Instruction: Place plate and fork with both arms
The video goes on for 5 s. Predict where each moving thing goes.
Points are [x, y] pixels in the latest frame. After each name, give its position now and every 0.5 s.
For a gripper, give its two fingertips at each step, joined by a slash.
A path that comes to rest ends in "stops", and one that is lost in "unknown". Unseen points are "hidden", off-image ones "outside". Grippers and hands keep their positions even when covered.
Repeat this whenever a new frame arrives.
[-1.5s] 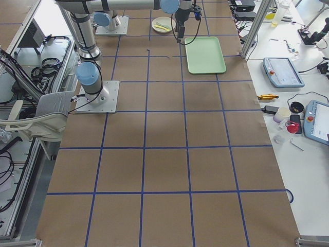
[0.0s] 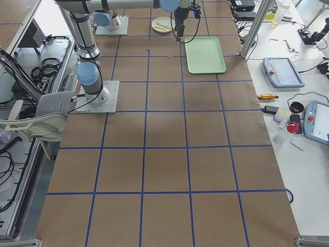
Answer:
robot's left gripper: outside/[170, 3] outside/[171, 3] outside/[170, 2] outside/[170, 2] outside/[170, 3] outside/[170, 3] outside/[170, 2] outside outside/[173, 1] [171, 1]/[169, 6] [171, 10]/[169, 14]
robot's right gripper: [176, 32]/[178, 41] [176, 31]/[177, 41] [176, 32]/[177, 41] [175, 32]/[177, 41] [175, 32]/[177, 41] [175, 33]/[177, 42] [175, 33]/[177, 42] [176, 33]/[177, 42] [176, 34]/[177, 43] [176, 37]/[178, 46] [176, 39]/[178, 47]

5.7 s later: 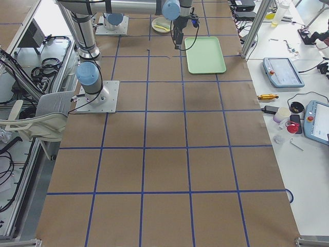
white round plate: [163, 25] [163, 25] [164, 24] [165, 23] [174, 22] [187, 26] [196, 32] [200, 40] [205, 48] [207, 53] [207, 53]
yellow plastic fork: [162, 28] [162, 28] [164, 27] [165, 25] [173, 25] [186, 30] [195, 36] [200, 44] [205, 52] [207, 57] [207, 57]
pale green spoon: [163, 24] [163, 24] [164, 23] [165, 22] [173, 22] [187, 26] [195, 32] [199, 40] [203, 49] [206, 53] [206, 54]
robot's left gripper: [169, 16]/[167, 19] [168, 19]/[167, 19] [168, 18]/[168, 18] [168, 14]/[168, 14] [172, 12]/[172, 12] [182, 17]/[183, 18] [193, 27]/[194, 27] [201, 38]/[202, 38] [203, 44]/[203, 44] [203, 45]/[203, 46] [202, 33]/[204, 37]
robot's right gripper: [174, 41]/[176, 49] [174, 41]/[176, 49] [174, 41]/[176, 49] [176, 40]/[178, 49] [176, 40]/[178, 49] [176, 40]/[178, 49] [176, 41]/[178, 50] [176, 41]/[178, 50] [176, 42]/[178, 50] [179, 42]/[181, 51] [191, 40]/[193, 49]

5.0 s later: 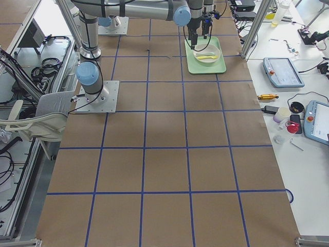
robot's left gripper: [203, 35]/[204, 38] [193, 16]/[194, 23] [187, 9]/[186, 16] [183, 9]/[182, 16] stops
robot's right gripper: [190, 41]/[192, 49] [201, 44]/[204, 53] [206, 49]/[208, 57] [207, 51]/[208, 56] [208, 52]/[209, 57] [208, 54]/[209, 59] [205, 55]/[206, 60] [205, 56]/[206, 60] [205, 57]/[205, 58] [207, 52]/[207, 53] [212, 57]/[212, 58]

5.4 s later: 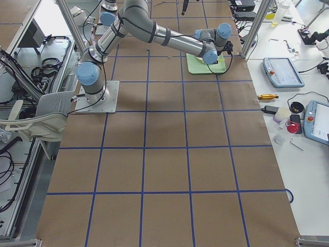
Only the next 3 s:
robot's left gripper: [183, 8]/[182, 14] [183, 9]/[182, 15] [184, 8]/[183, 14] [184, 4]/[184, 11] outside/[181, 6] outside/[180, 2] outside/[182, 3]
robot's right gripper: [210, 62]/[211, 63] [208, 63]/[208, 67] [209, 57]/[212, 68] [202, 50]/[206, 60] [189, 37]/[192, 47] [180, 35]/[183, 45] [180, 35]/[183, 44]

